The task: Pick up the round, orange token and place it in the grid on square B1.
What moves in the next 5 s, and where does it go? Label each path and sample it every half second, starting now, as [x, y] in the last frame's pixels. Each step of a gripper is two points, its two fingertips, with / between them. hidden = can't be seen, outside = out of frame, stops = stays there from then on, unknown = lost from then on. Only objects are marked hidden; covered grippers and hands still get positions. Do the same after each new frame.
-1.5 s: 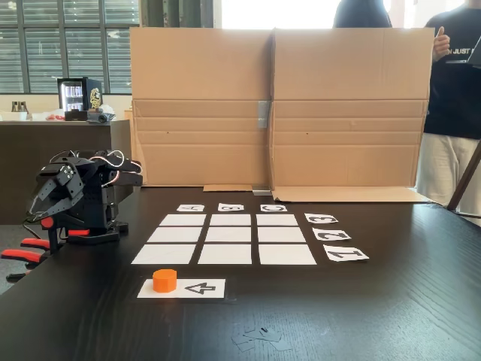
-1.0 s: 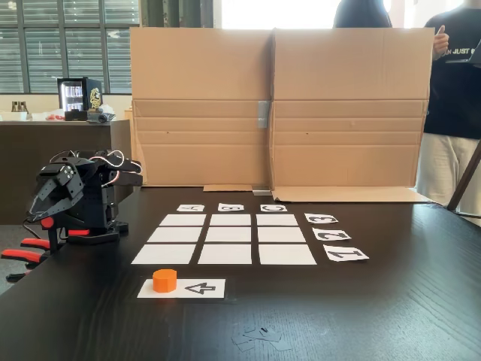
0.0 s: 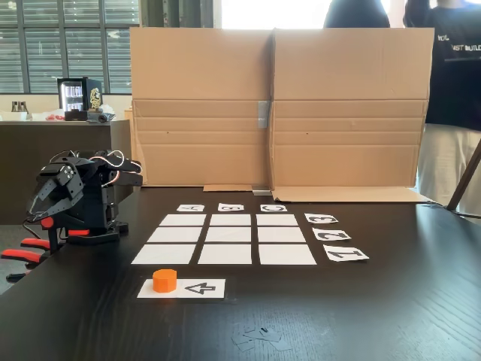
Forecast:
orange token: [165, 281] [165, 281] [165, 281] [165, 281] [165, 281] [165, 281] [165, 281] [165, 281] [160, 280] [155, 280] [150, 280]
black robot gripper: [30, 222]/[29, 214] [32, 222]/[31, 215] [33, 223]/[33, 215] [50, 217]/[42, 201] [74, 237]/[68, 210] [107, 242]/[123, 212] [139, 252]/[173, 230] [151, 264]/[190, 248] [151, 271]/[184, 260] [148, 276]/[173, 271] [146, 280]/[162, 281]

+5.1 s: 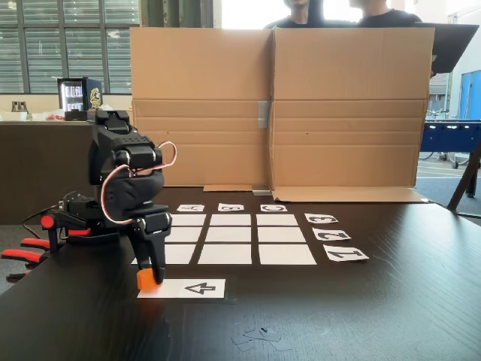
orange token: [149, 280] [172, 234] [196, 189] [211, 195] [214, 217] [214, 243] [219, 246] [223, 249] stops
black robot gripper: [145, 281]/[159, 284] [166, 238]/[184, 234] [186, 196]/[209, 184] [202, 201]/[223, 192] [205, 221]/[226, 216] [205, 246]/[227, 244] [204, 250]/[236, 241] [202, 253]/[245, 238] [174, 232]/[208, 198] [38, 168]/[35, 141] [29, 220]/[29, 211]

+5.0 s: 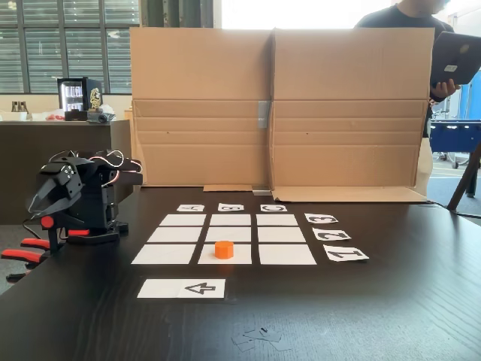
black robot gripper: [29, 220]/[29, 211] [29, 219]/[28, 211] [28, 219]/[27, 211] [27, 219]/[26, 211] [27, 219]/[26, 211] [27, 219]/[26, 211] [27, 219]/[26, 211] [27, 219]/[26, 211] [27, 219]/[26, 211] [32, 226]/[31, 221] [36, 231]/[35, 228]

